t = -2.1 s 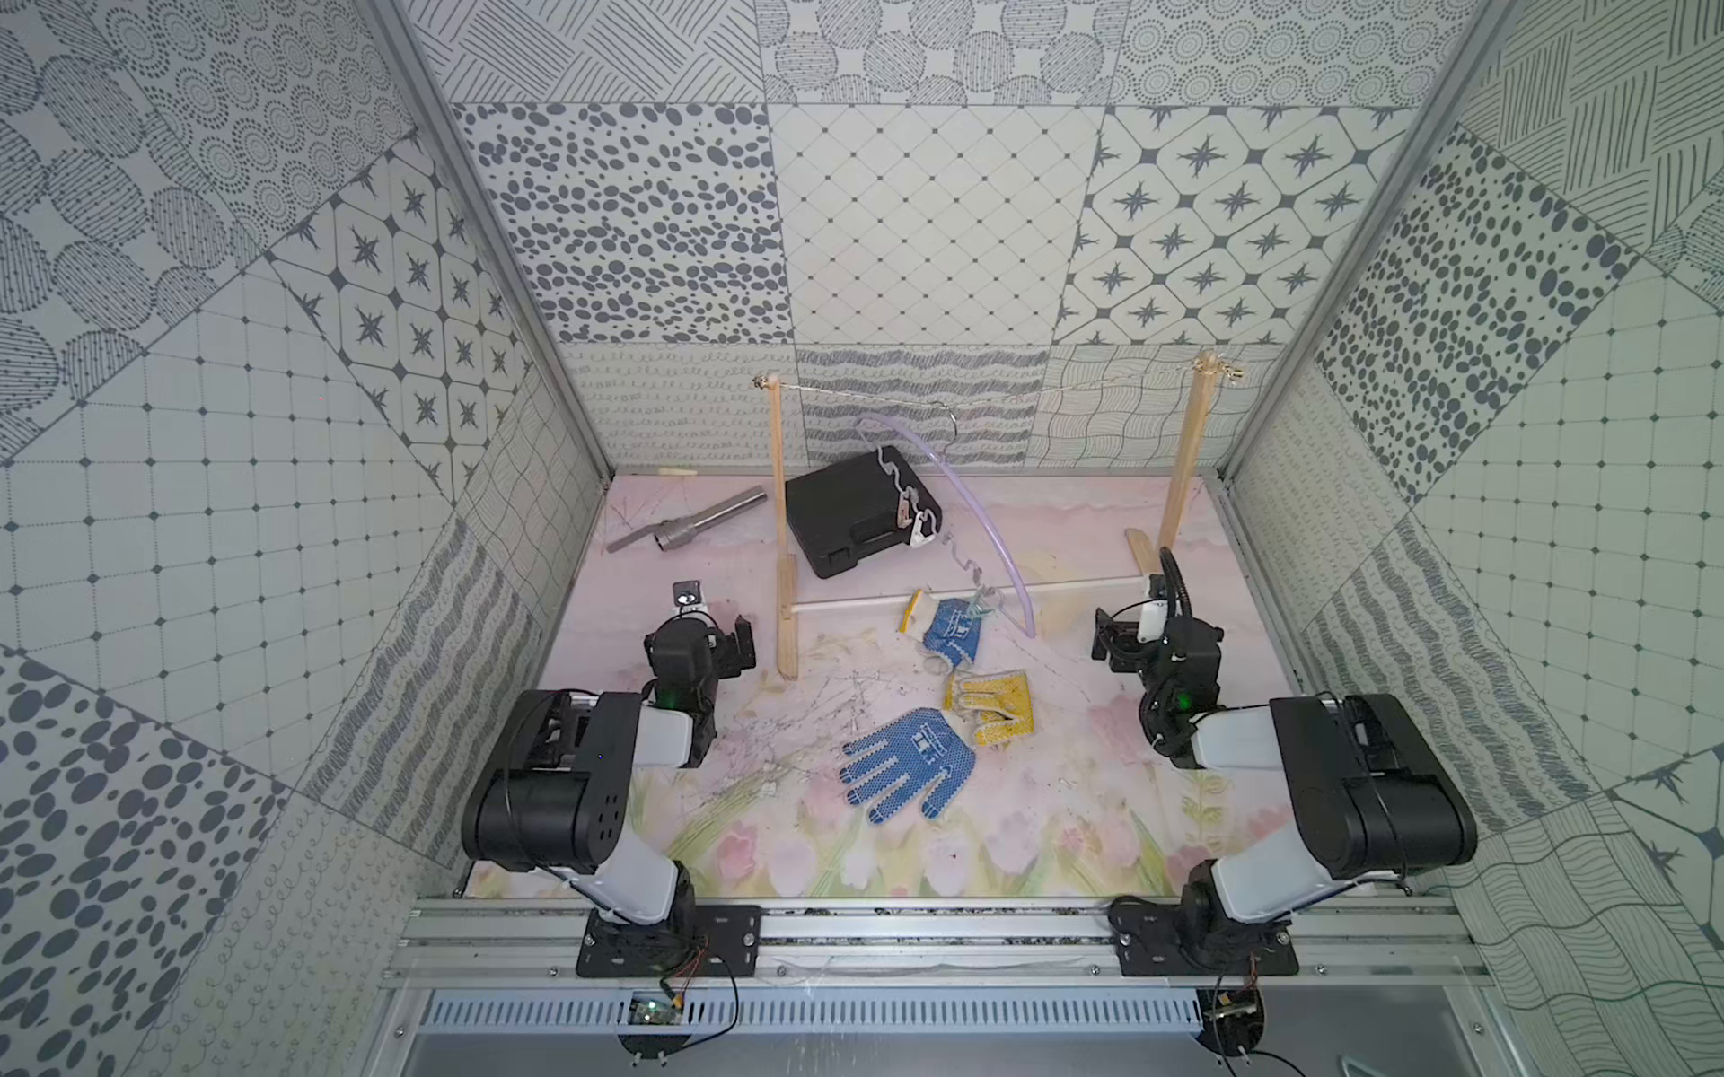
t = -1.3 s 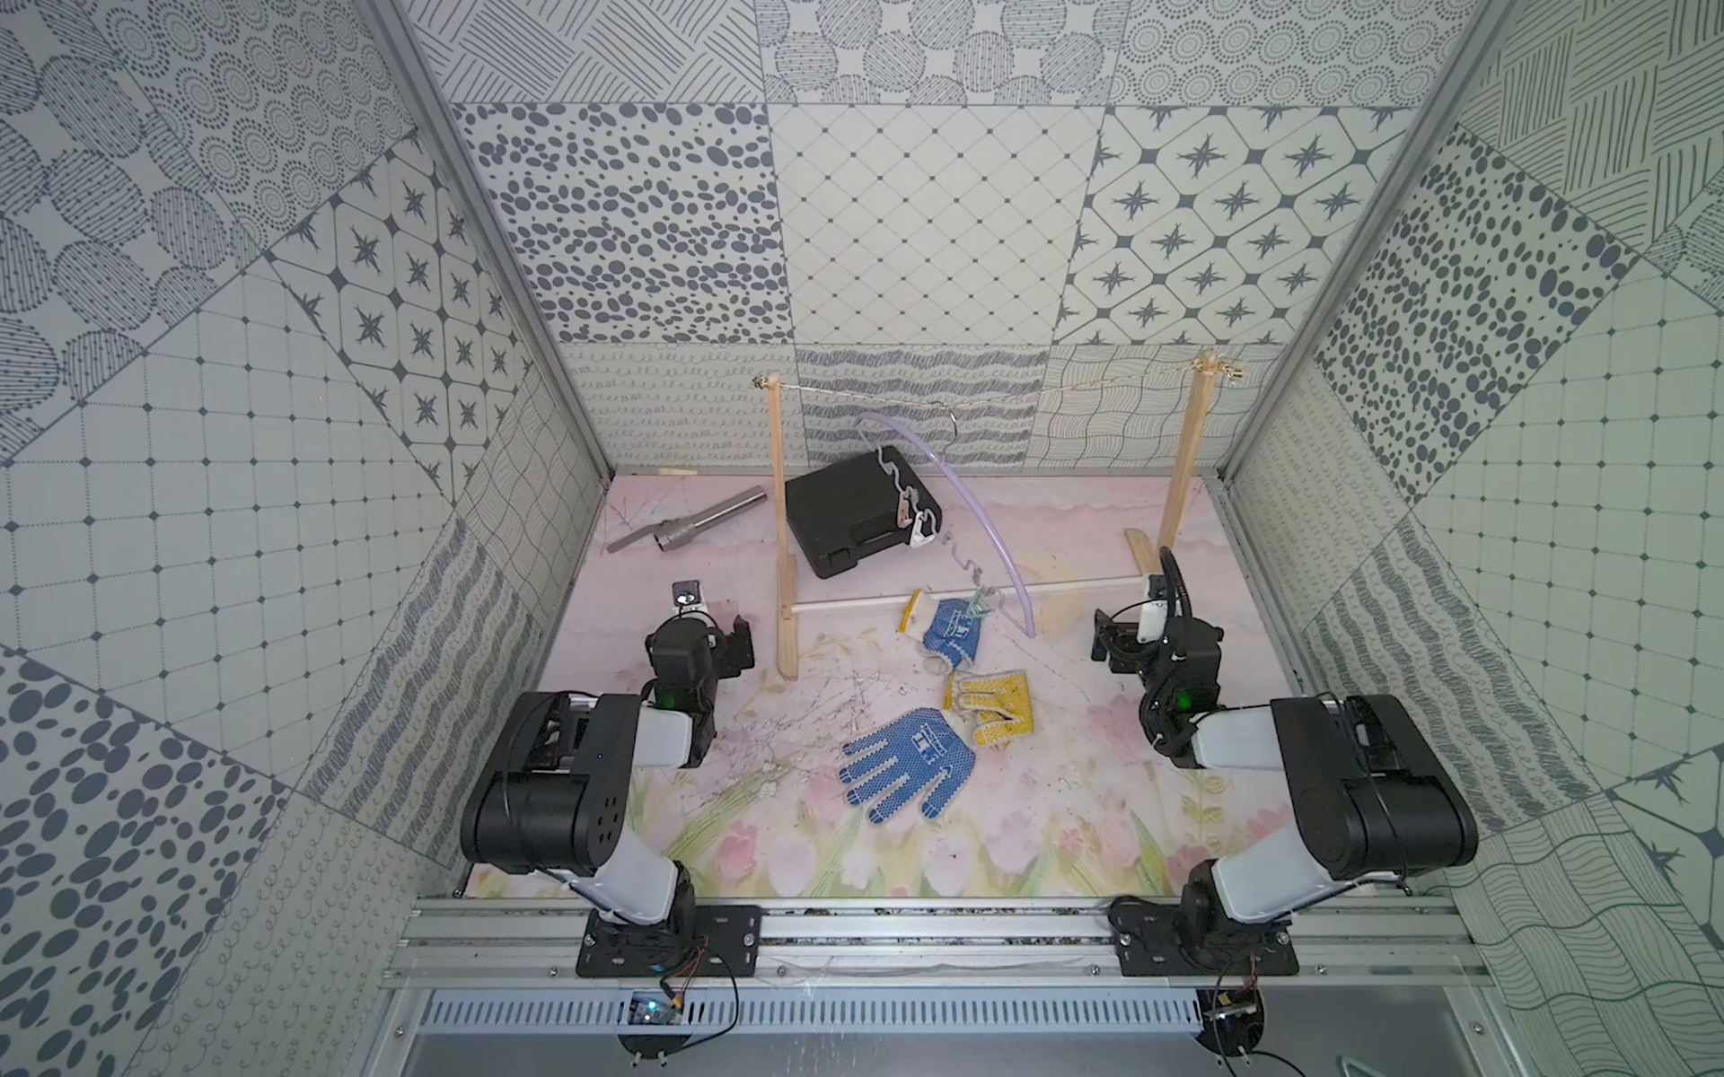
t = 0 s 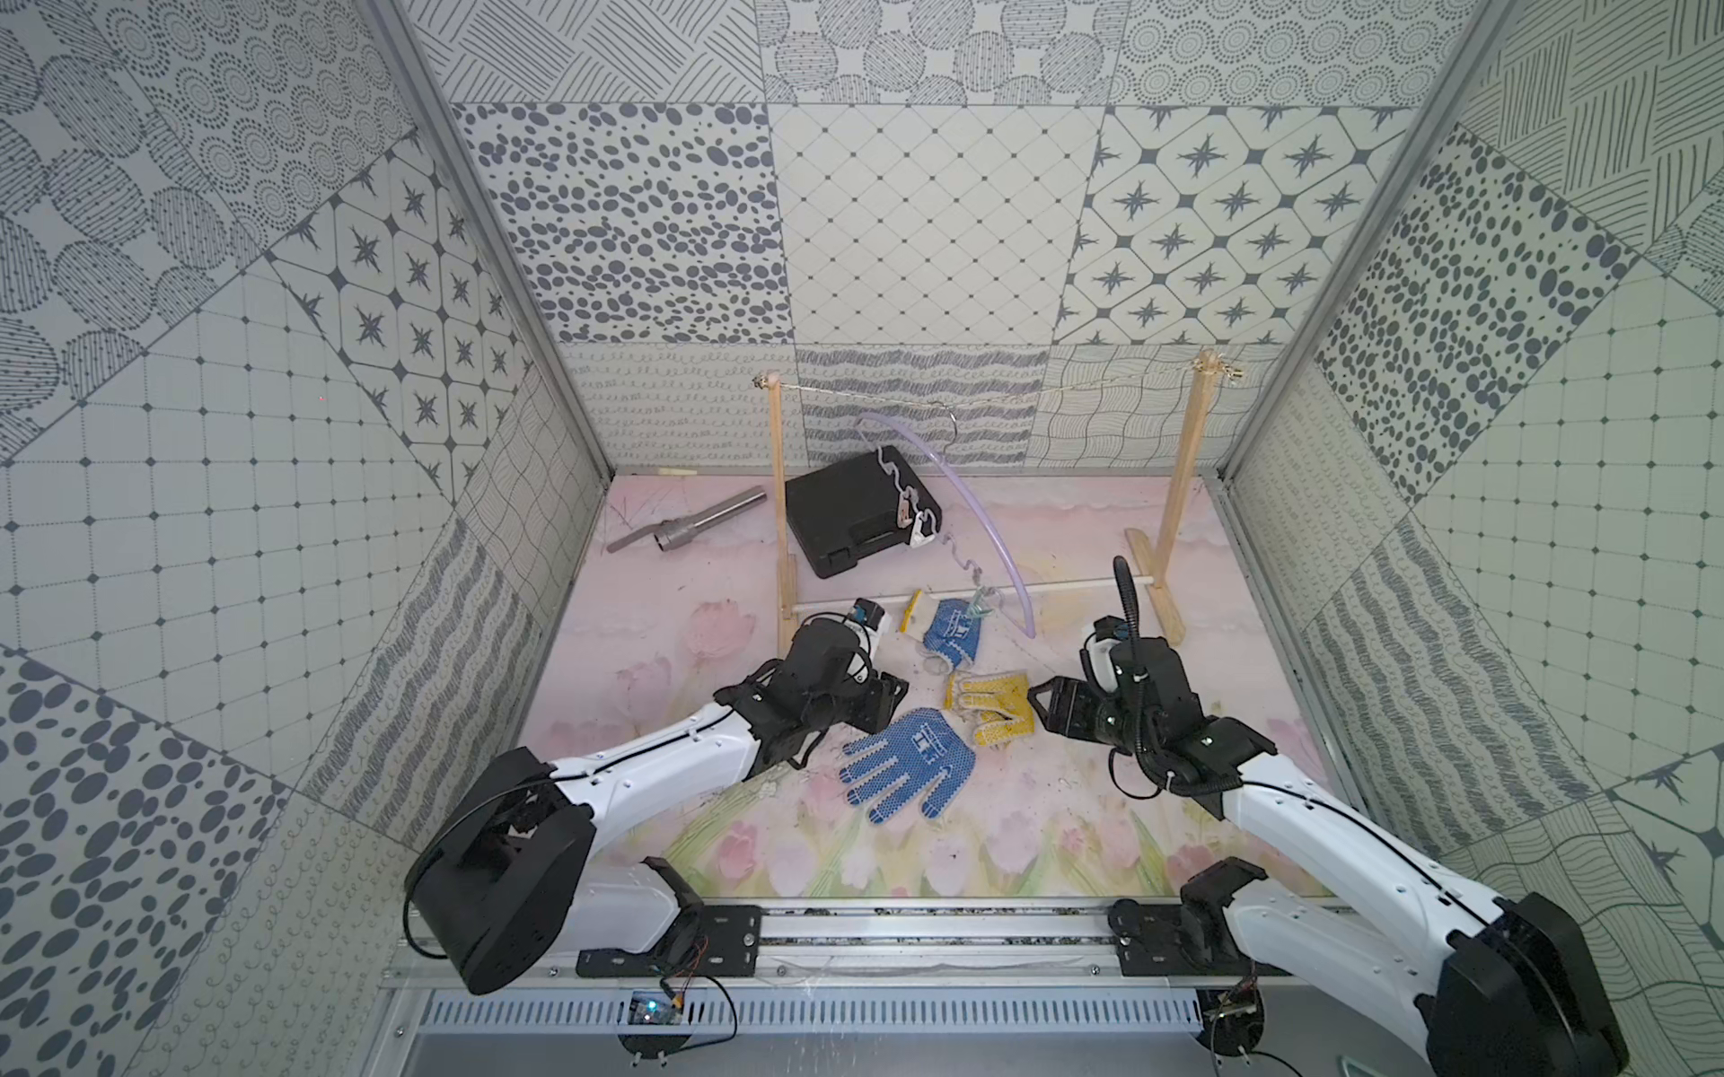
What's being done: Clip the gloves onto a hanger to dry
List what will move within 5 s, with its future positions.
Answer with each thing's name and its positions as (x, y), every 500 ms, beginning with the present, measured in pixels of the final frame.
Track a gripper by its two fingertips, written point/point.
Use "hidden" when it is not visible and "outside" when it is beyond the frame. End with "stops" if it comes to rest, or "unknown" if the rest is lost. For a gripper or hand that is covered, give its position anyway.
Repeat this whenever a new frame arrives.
yellow and white glove: (989, 708) (989, 708) (989, 708) (989, 708) (989, 708) (989, 708) (988, 708) (975, 701) (966, 668) (954, 646) (945, 633)
robot's left gripper: (878, 675)/(906, 687) (896, 704)/(918, 714) (895, 708)/(917, 717) (892, 708)/(914, 717) (889, 709)/(911, 718) (889, 712)/(911, 721) (892, 707)/(914, 716) (894, 693)/(920, 704) (886, 692)/(921, 714) (902, 696)/(930, 734) (941, 671)/(971, 715)
robot's right gripper: (1029, 694)/(1066, 702) (1004, 731)/(1030, 728) (973, 721)/(1000, 706) (973, 707)/(999, 693) (974, 708)/(1005, 694) (968, 717)/(1003, 700) (977, 715)/(998, 705) (977, 671)/(981, 669) (974, 611)/(978, 609) (973, 570)/(977, 569) (962, 555)/(965, 555)

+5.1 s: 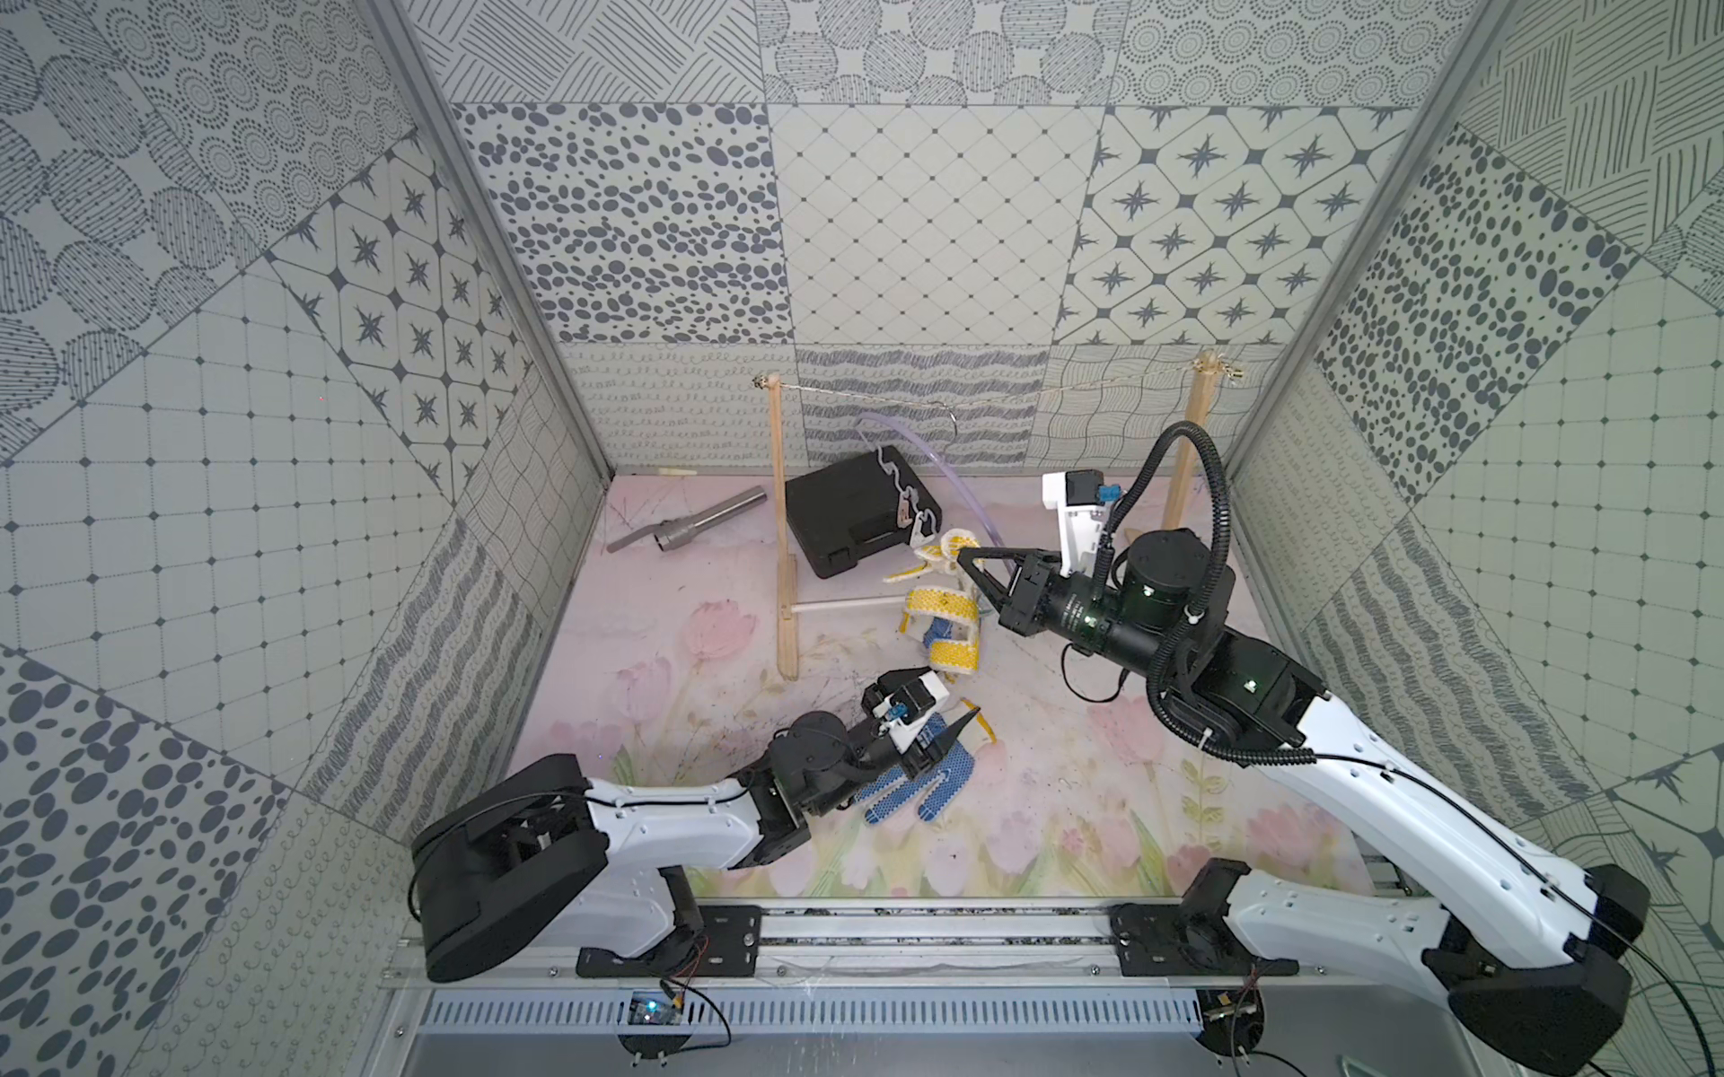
yellow and white glove: (943, 630) (943, 628) (933, 658) (935, 696) (948, 724) (932, 711) (937, 687) (940, 684) (940, 684) (955, 683) (995, 687)
robot's left gripper: (947, 666)/(977, 706) (947, 636)/(968, 656) (929, 635)/(930, 635) (905, 629)/(906, 630) (917, 705)/(918, 705) (918, 691)/(919, 691) (932, 656)/(933, 656) (937, 646)/(938, 645) (938, 645)/(938, 645) (935, 656)/(946, 633) (902, 621)/(917, 601)
robot's right gripper: (961, 552)/(964, 552) (959, 551)/(962, 552) (962, 548)/(984, 550) (970, 627)/(1012, 615) (971, 650)/(1006, 632) (956, 733)/(980, 697) (934, 733)/(955, 691) (934, 707)/(960, 673) (941, 691)/(952, 677) (948, 682)/(951, 678) (1007, 674)/(1010, 671)

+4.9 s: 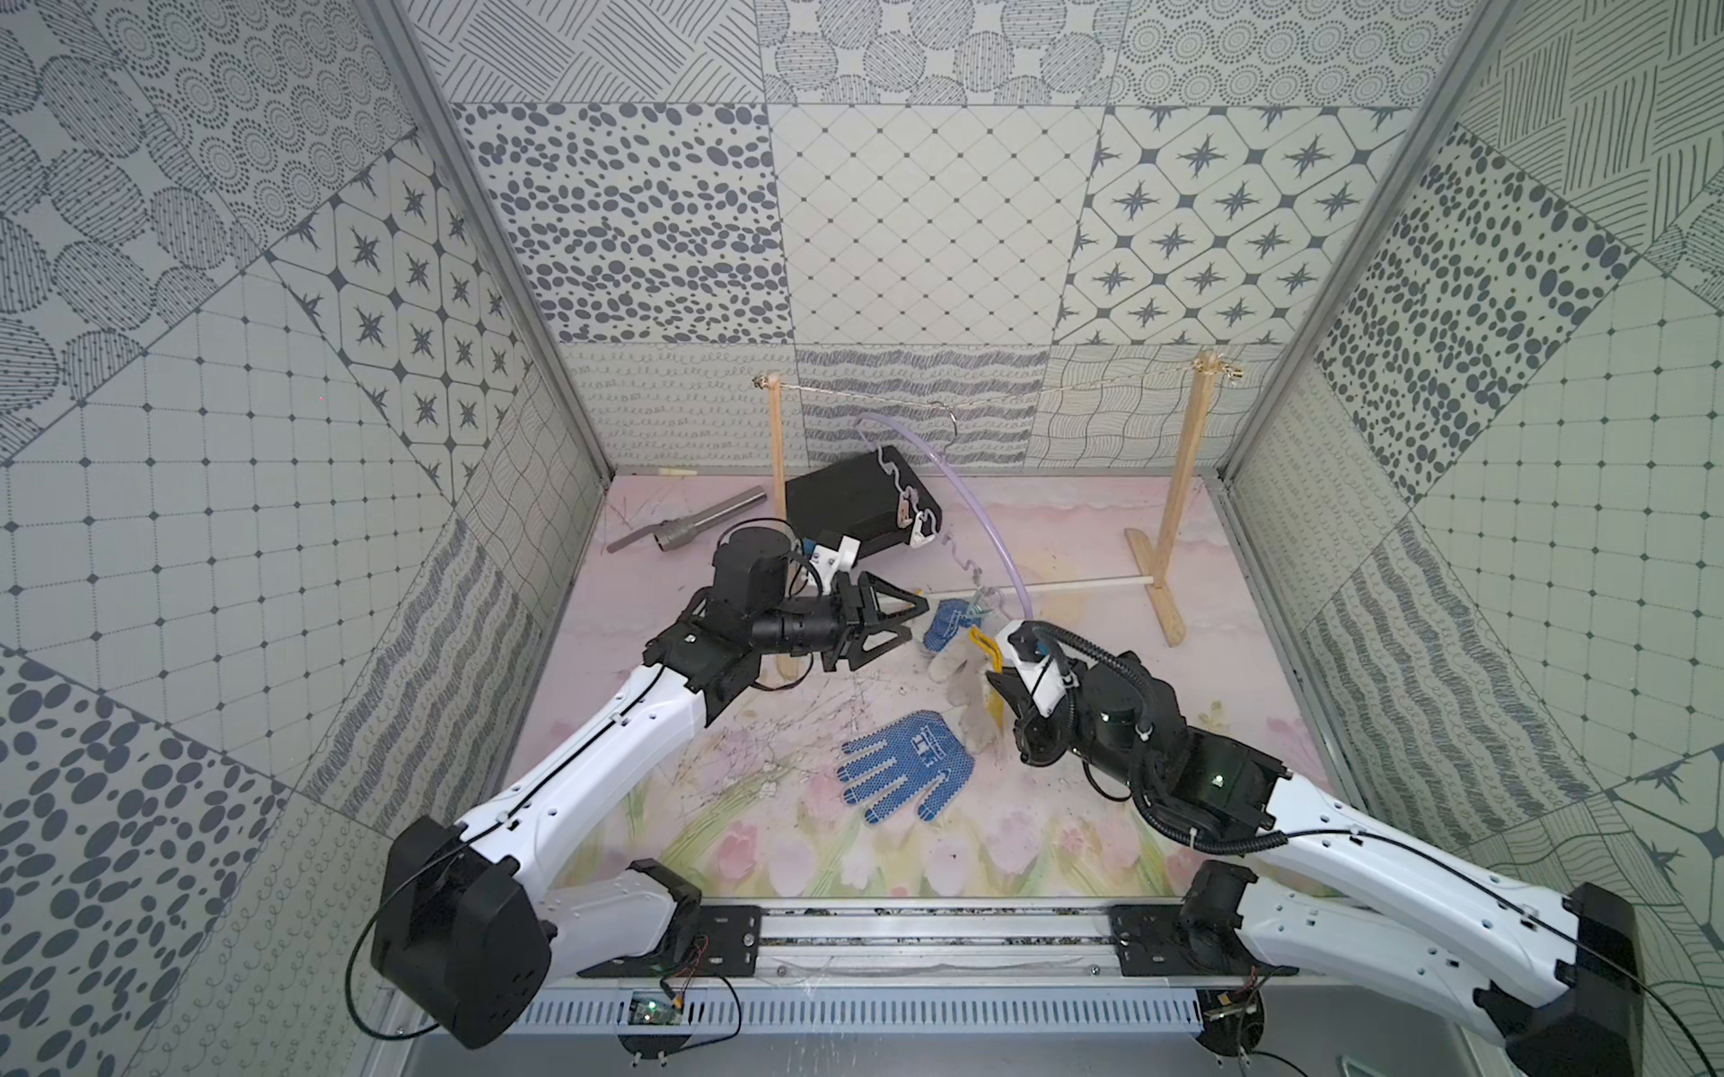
yellow and white glove: (991, 681) (1009, 707) stops
robot's left gripper: (911, 631)/(926, 606) (871, 608)/(891, 601) (921, 622)/(954, 640) (955, 619)/(982, 655) (971, 598)/(995, 638) (978, 585)/(1001, 624) (985, 583)/(1007, 620) (985, 583)/(1006, 616) (981, 586)/(1003, 622) (988, 583)/(1008, 613) (994, 589)/(1003, 603)
robot's right gripper: (990, 673)/(993, 670) (1032, 699)/(1035, 696) (1053, 684)/(1057, 683) (1051, 655)/(1053, 654) (1038, 653)/(1040, 653) stops

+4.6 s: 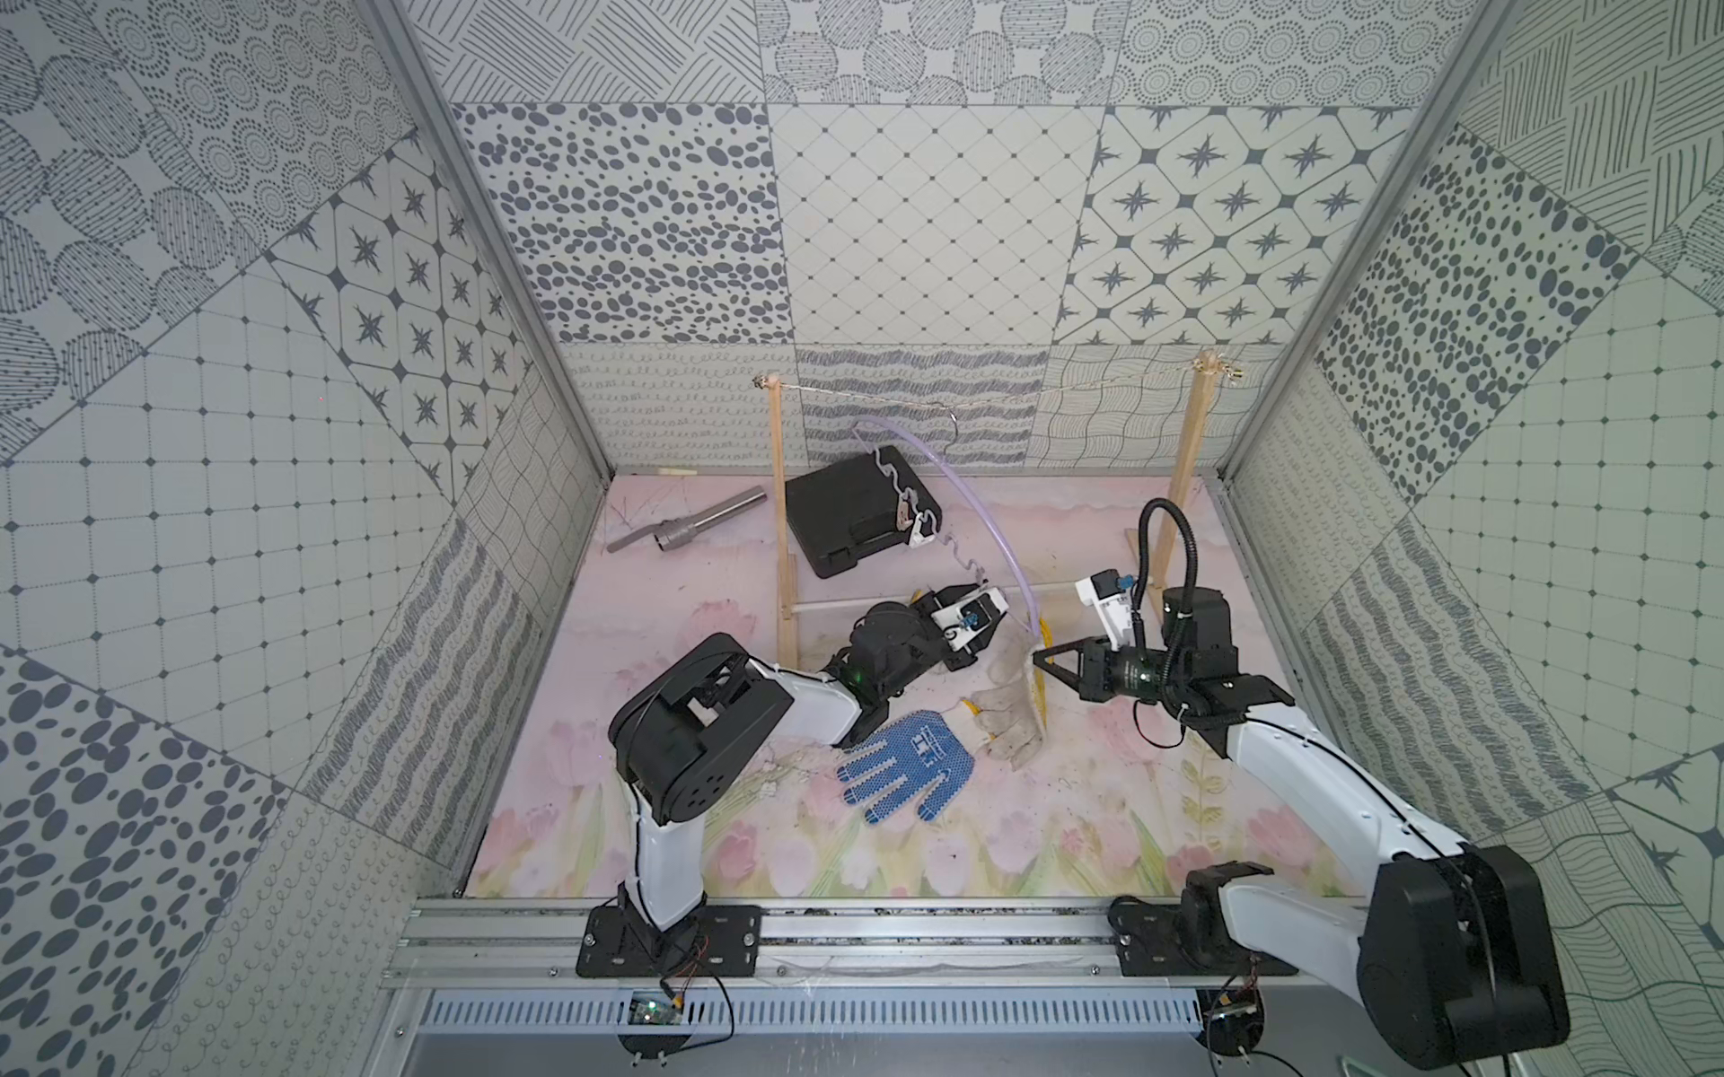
yellow and white glove: (1013, 695) (1011, 698) (1007, 701) (1000, 704) (993, 707) (987, 710) (984, 714) (981, 718) (978, 724) stops
robot's left gripper: (990, 584)/(1007, 610) (993, 588)/(1002, 601) (982, 576)/(990, 588) (978, 608)/(982, 620) (982, 616)/(982, 629) stops
robot's right gripper: (1035, 658)/(1037, 658) (1034, 661)/(1036, 661) (1018, 681)/(1019, 680) (993, 693)/(994, 691) (988, 695)/(989, 693) (982, 702)/(982, 700) stops

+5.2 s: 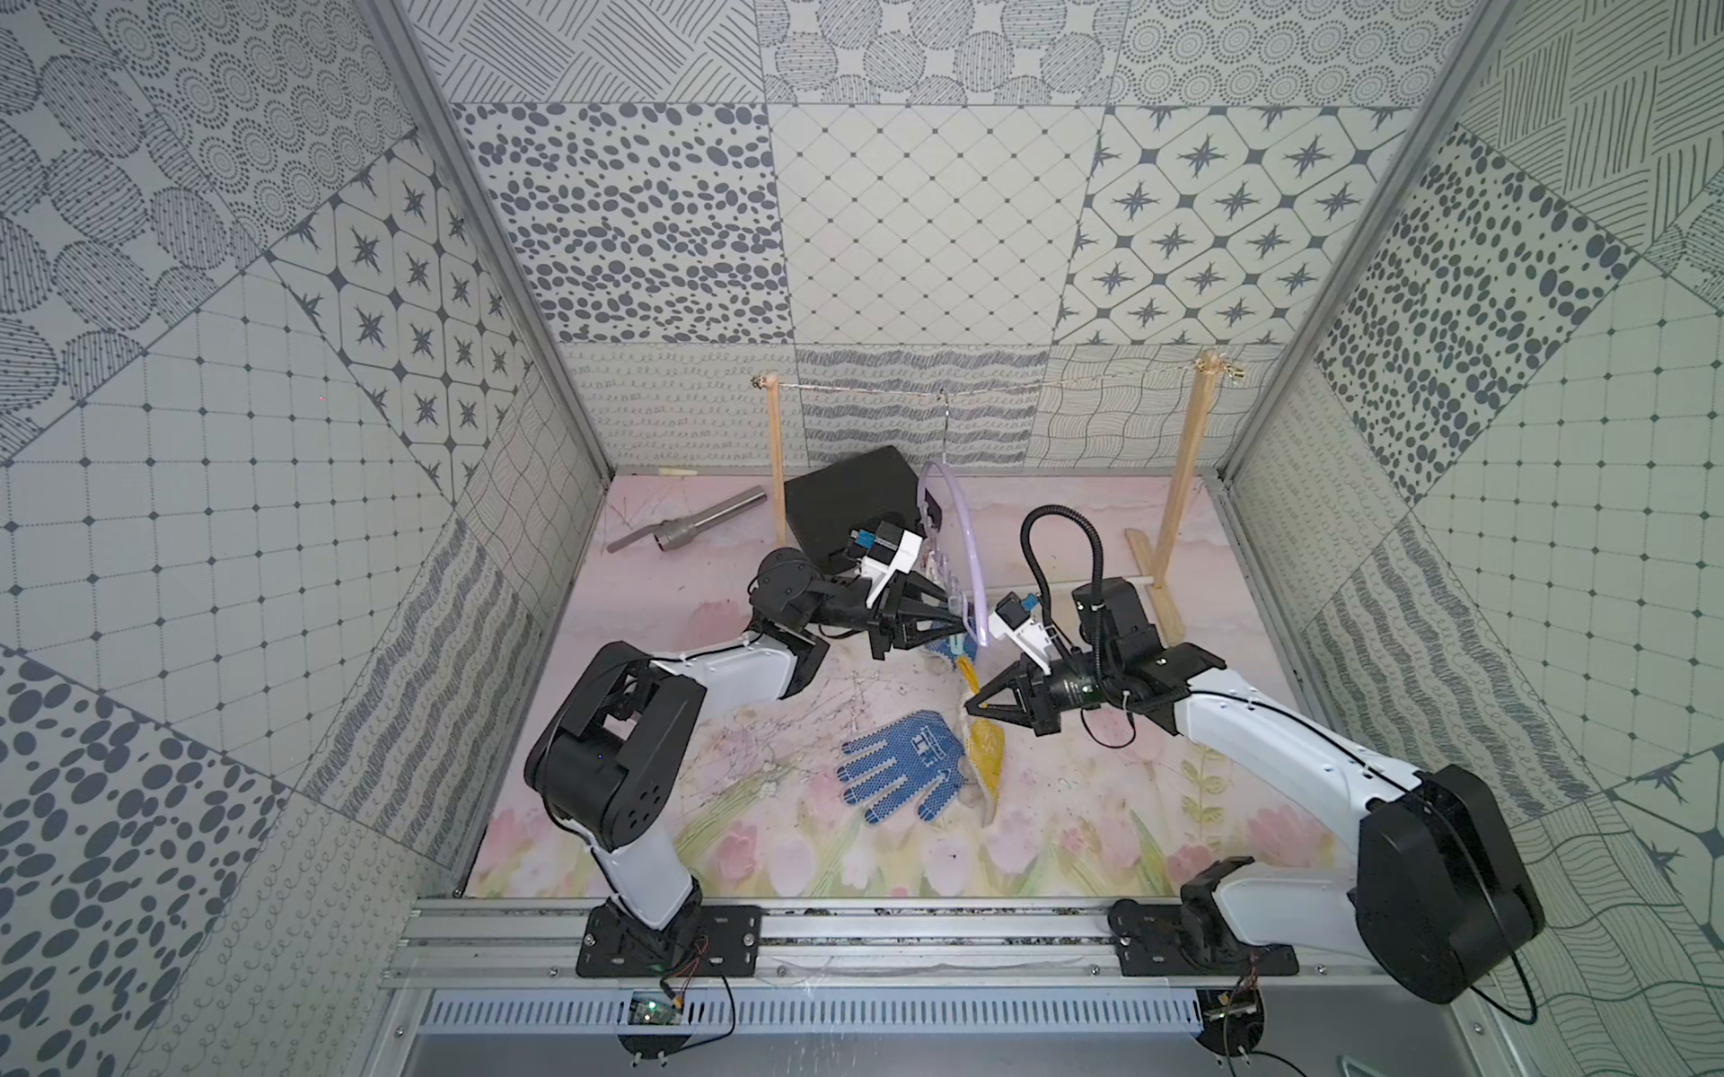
robot's right gripper: (968, 709)/(968, 707) (963, 691)/(964, 689) (992, 682)/(995, 681) (953, 649)/(976, 643) (986, 644)/(1005, 642) (977, 642)/(990, 642) (973, 653)/(984, 654) (974, 662)/(975, 662) (976, 650)/(978, 649) (978, 640)/(980, 640) (983, 631)/(985, 630)

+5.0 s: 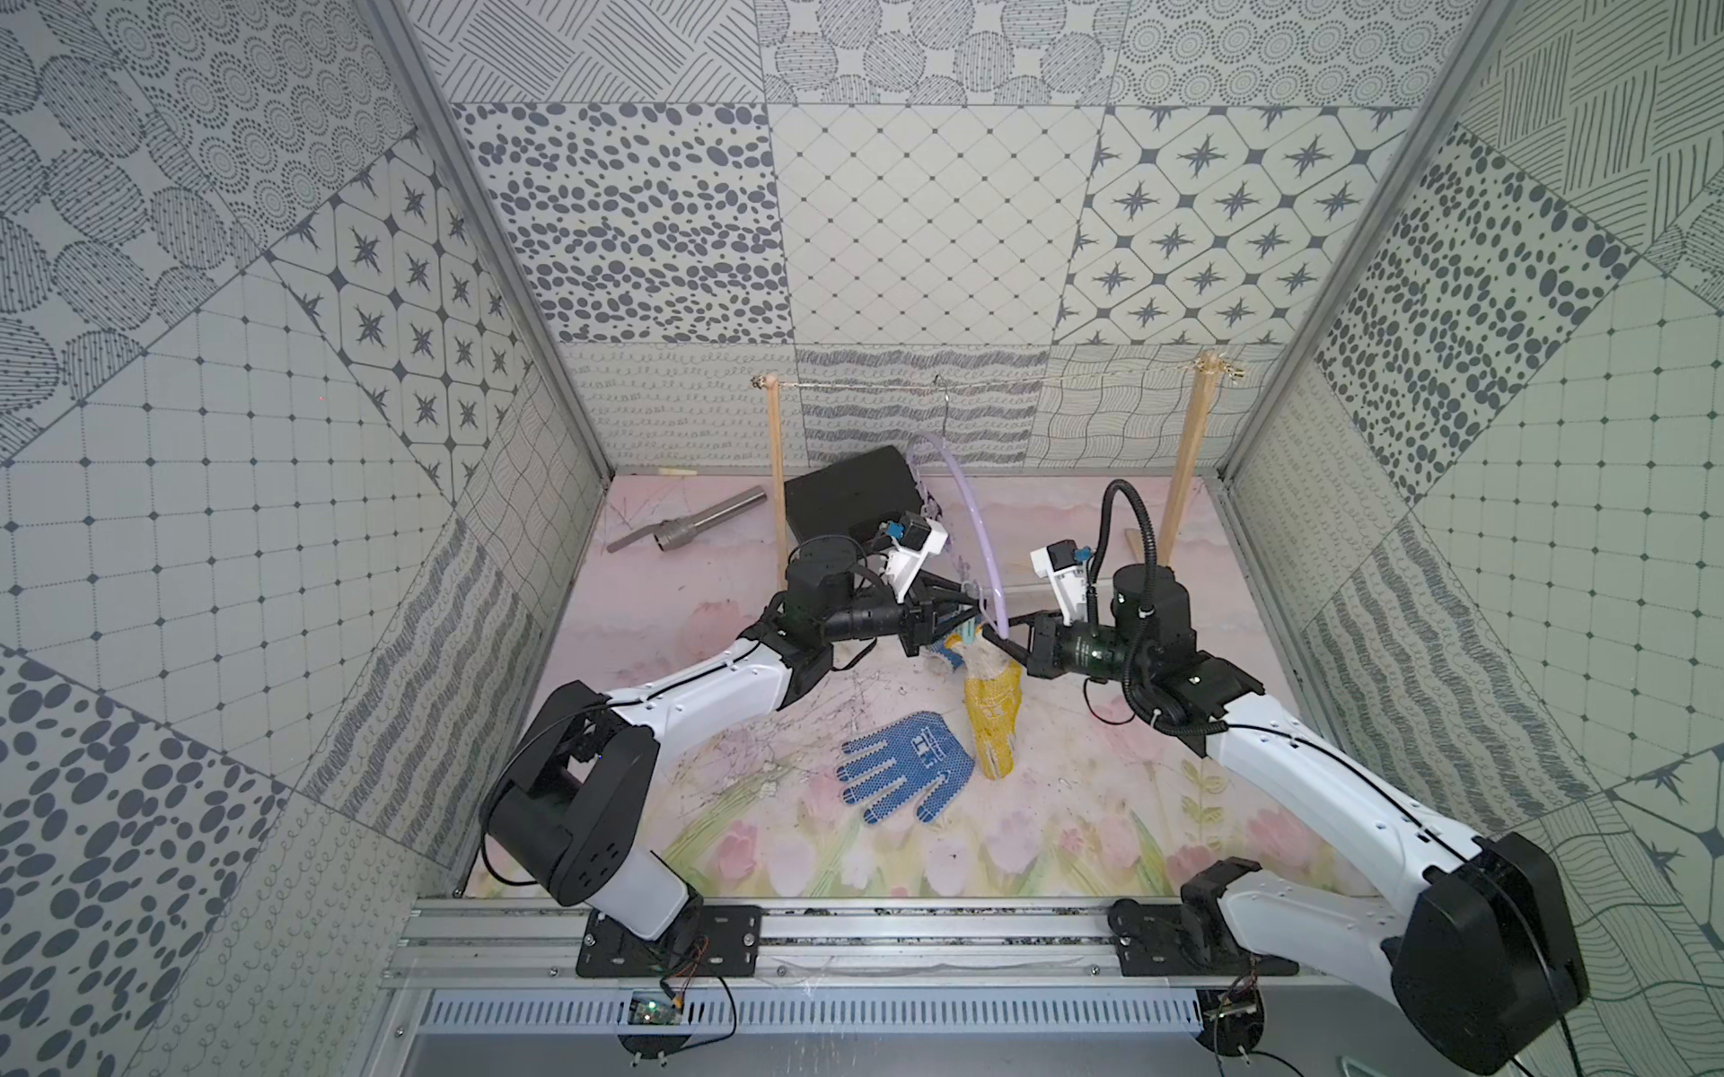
yellow and white glove: (991, 708) (983, 708) (983, 703) (983, 695) (989, 687) (983, 697) (973, 697) (968, 688) stops
lilac clip hanger: (964, 530) (967, 528) (969, 526) (970, 525) (970, 525) (966, 532) (959, 534) (950, 520) (933, 521) (929, 522) (945, 528)
robot's left gripper: (980, 597)/(985, 604) (984, 592)/(988, 600) (987, 590)/(989, 599) (989, 591)/(990, 601) (989, 593)/(990, 602) (985, 576)/(992, 624) (968, 581)/(982, 630) (894, 595)/(938, 628) (872, 671)/(917, 695) (878, 730)/(914, 756) (901, 702)/(932, 729)
robot's right gripper: (983, 631)/(985, 630) (979, 638)/(981, 638) (983, 642)/(985, 641) (990, 631)/(991, 631) (995, 619)/(996, 619) (995, 620)/(997, 619) (1002, 623)/(1020, 618) (1019, 647)/(1042, 647) (1017, 681)/(1036, 681) (1007, 710)/(1027, 709) (1006, 714)/(1026, 713)

